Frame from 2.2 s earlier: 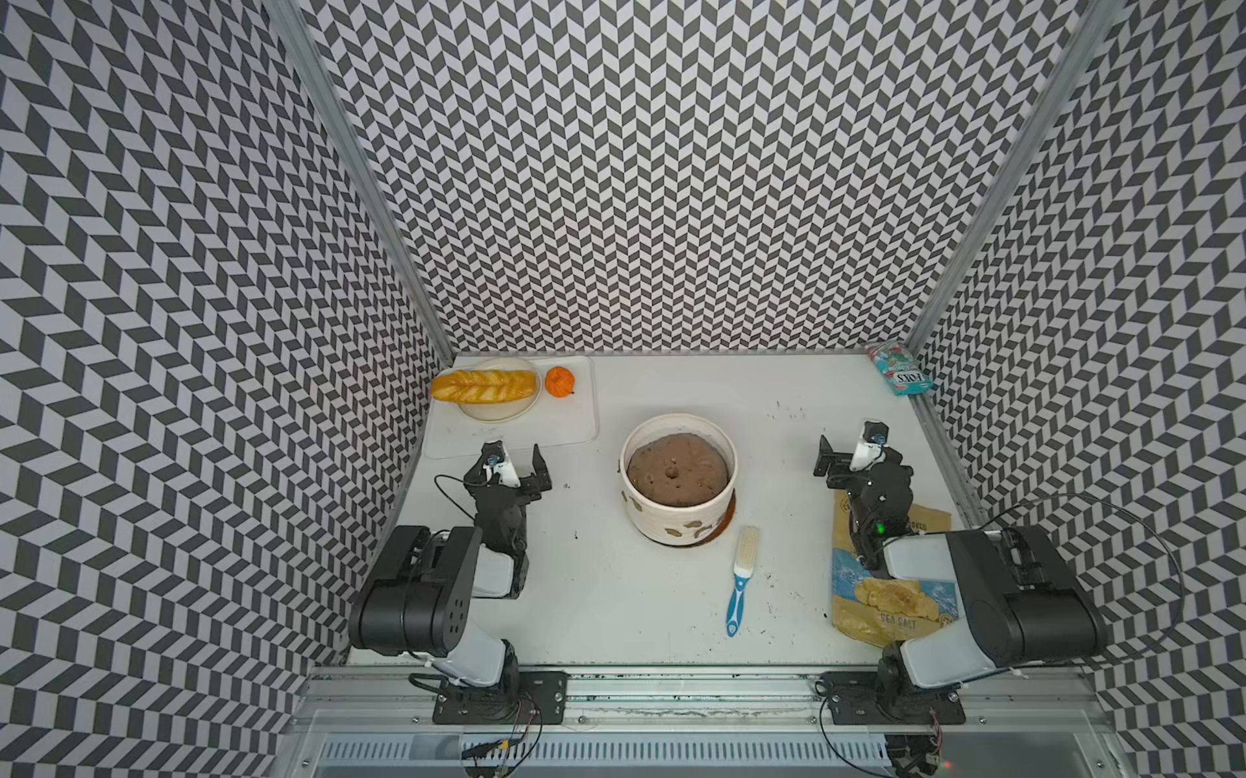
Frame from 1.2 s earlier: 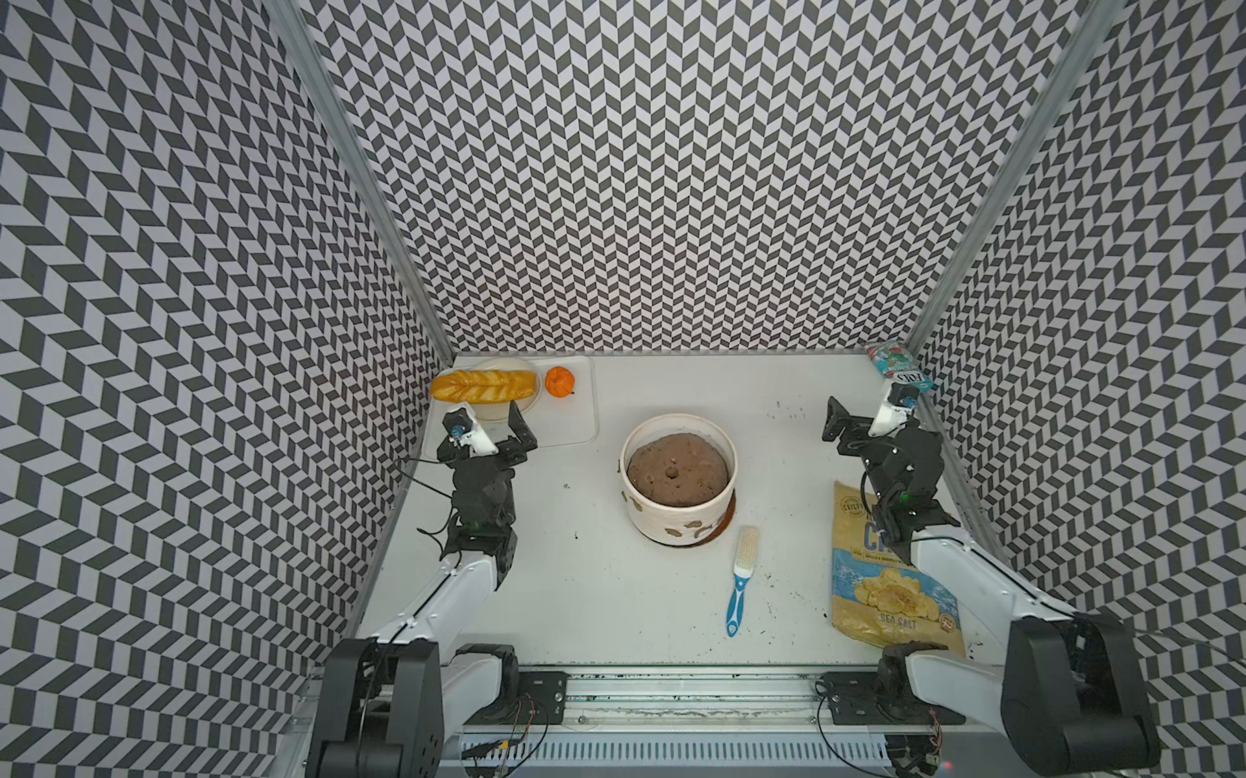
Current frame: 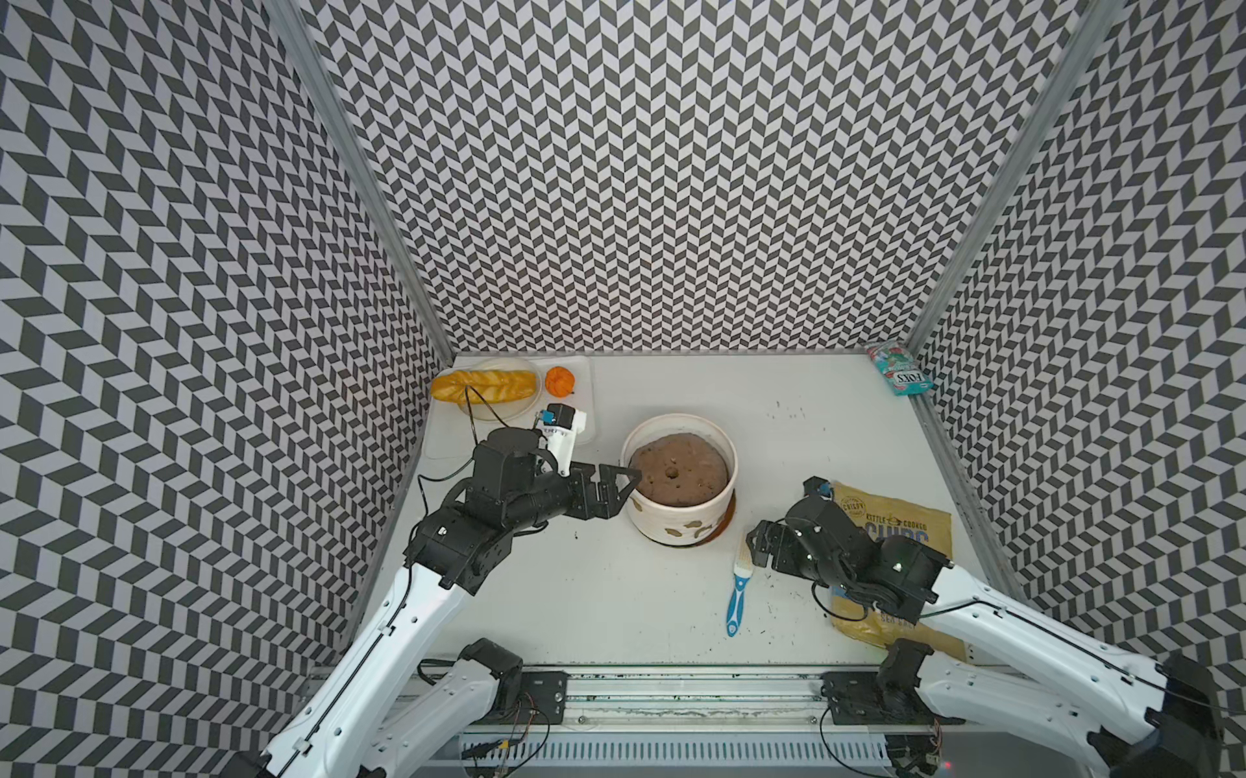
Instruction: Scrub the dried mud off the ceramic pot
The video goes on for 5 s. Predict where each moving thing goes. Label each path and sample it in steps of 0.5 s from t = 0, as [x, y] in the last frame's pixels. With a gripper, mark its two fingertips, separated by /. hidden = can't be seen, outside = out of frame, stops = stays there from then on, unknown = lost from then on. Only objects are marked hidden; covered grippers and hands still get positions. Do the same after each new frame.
blue and white scrub brush: [742, 576] [742, 576] [744, 576] [746, 577] [748, 578] [744, 524] [740, 471] [726, 467] [716, 470] [707, 462] [698, 454]
left gripper: [629, 490]/[641, 473] [648, 550]/[662, 539] [650, 552]/[663, 541] [651, 553]/[663, 544] [652, 554]/[664, 547] [675, 510]/[687, 493] [697, 465]/[711, 440] [710, 440]/[723, 422] [711, 439]/[723, 424] [703, 433]/[715, 422] [690, 423]/[700, 411]
right gripper: [748, 535]/[757, 550] [726, 591]/[746, 595] [730, 594]/[748, 597] [734, 596]/[751, 599] [738, 599]/[753, 601] [737, 543]/[751, 542] [736, 486]/[748, 482] [719, 482]/[732, 477] [710, 484]/[724, 478] [705, 479]/[719, 474] [697, 472]/[710, 466]

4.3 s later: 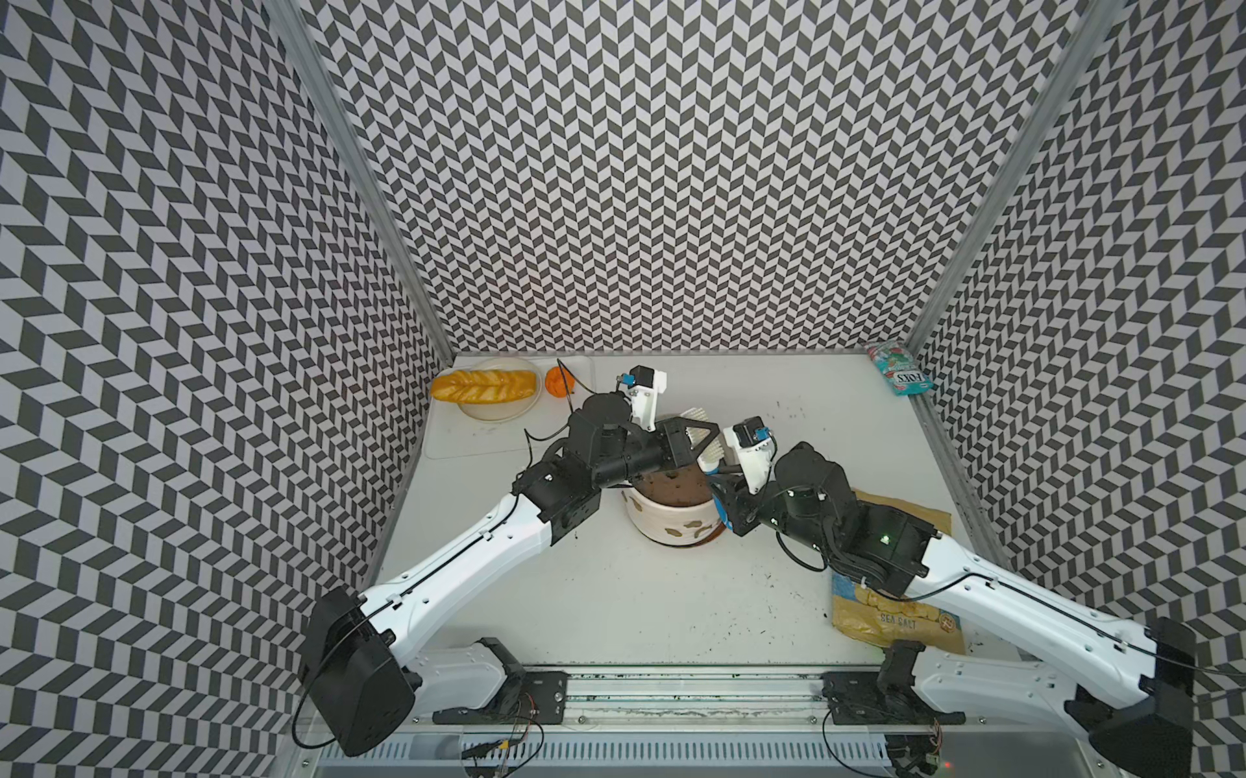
blue and white scrub brush: [711, 465] [702, 457] [693, 450] [691, 445] [695, 442] [701, 395] [683, 407] [685, 413] [691, 421] stops
left gripper: [709, 438]/[720, 426] [695, 427]/[706, 415] [682, 417]/[692, 405] [674, 410]/[683, 399] [681, 405]/[691, 391] [691, 397]/[703, 383] [685, 402]/[695, 388] stops
right gripper: [709, 482]/[722, 477] [700, 475]/[713, 469] [692, 467]/[704, 462] [691, 463]/[703, 457] [697, 465]/[709, 459] [718, 440]/[732, 432] [710, 453]/[725, 440] [710, 460]/[727, 442] [713, 463]/[727, 433] [705, 454]/[717, 430] [709, 448]/[718, 431]

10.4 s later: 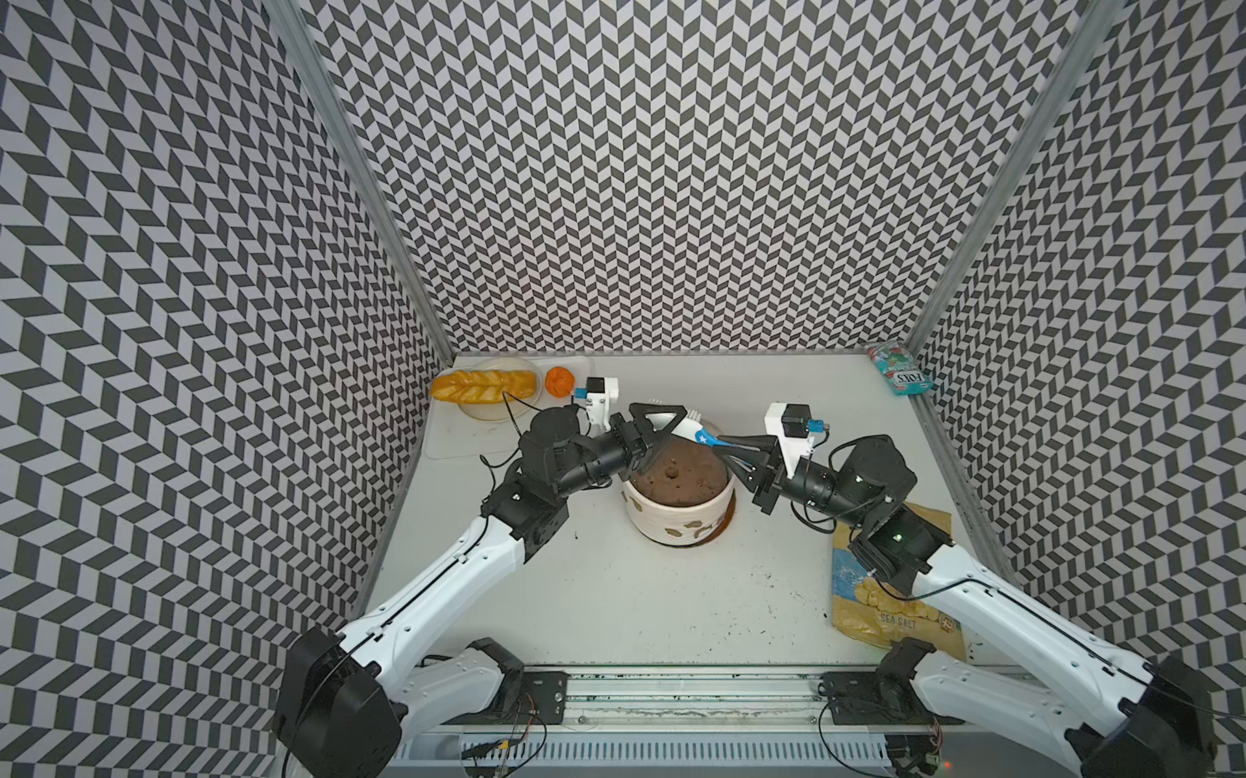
blue and white scrub brush: [701, 432] [707, 452] [714, 494] [710, 526] [698, 544] [687, 541] stops
left gripper: [677, 422]/[687, 408] [625, 450]/[635, 431] [631, 486]/[643, 478] [631, 488]/[644, 477] [631, 486]/[647, 474] [633, 482]/[648, 473] stops
right gripper: [713, 447]/[718, 436] [728, 465]/[732, 456] [732, 502]/[736, 492] [729, 532]/[731, 521] [719, 548]/[721, 539] [702, 547]/[706, 537] stops

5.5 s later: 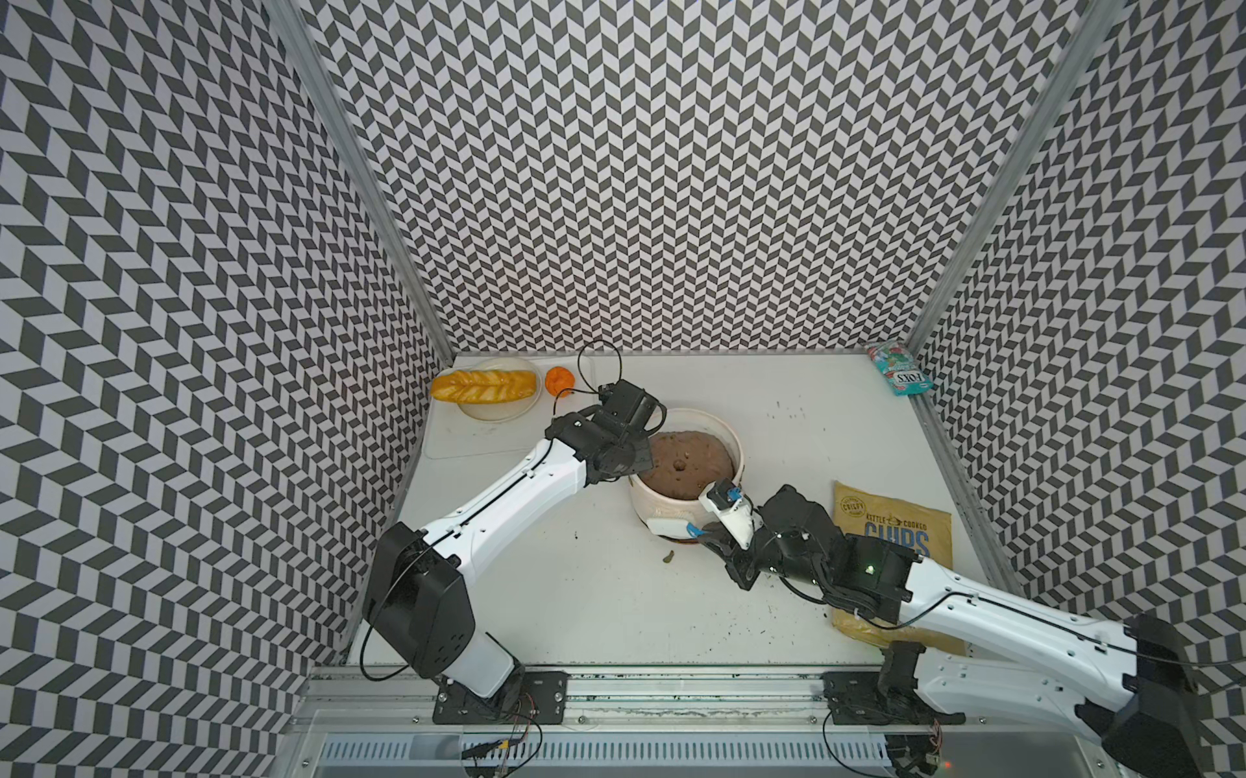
blue and white scrub brush: [691, 531] [691, 532] [691, 532] [691, 534] [695, 542] [699, 544] [706, 545] [703, 543] [713, 538] [723, 536] [713, 538]
right gripper: [699, 539]/[705, 529] [699, 540]/[705, 530] [699, 540]/[705, 531] [699, 542]/[705, 532] [701, 548]/[706, 539] [706, 550]/[709, 539] [715, 553]/[718, 541] [711, 550]/[714, 539] [721, 548]/[725, 537] stops

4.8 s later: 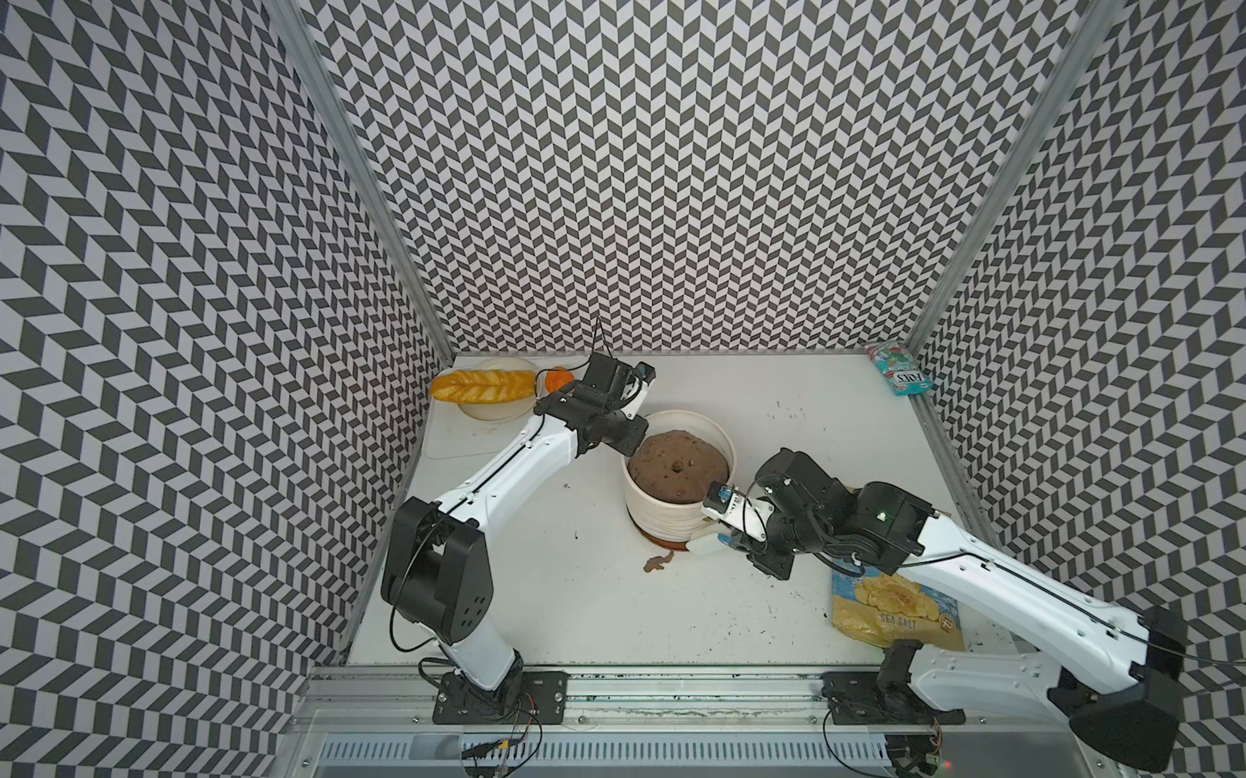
blue and white scrub brush: [724, 535] [697, 543] [687, 545] [689, 553] [688, 556] [690, 552] [687, 538] [684, 525] [680, 518] stops
left gripper: [627, 453]/[641, 449] [625, 455]/[639, 451] [625, 469]/[641, 463] [635, 498]/[650, 485] [643, 503]/[659, 489] [645, 495]/[661, 482] [639, 481]/[655, 471] [633, 467]/[650, 460] [629, 459]/[646, 453] stops
right gripper: [736, 548]/[742, 539] [709, 548]/[711, 537] [701, 550]/[703, 539] [706, 559]/[708, 547] [706, 562]/[708, 550] [707, 558]/[710, 546] [701, 545]/[705, 534] [695, 533]/[700, 523] [689, 526]/[695, 516] [683, 527]/[690, 518] [677, 529]/[684, 519]

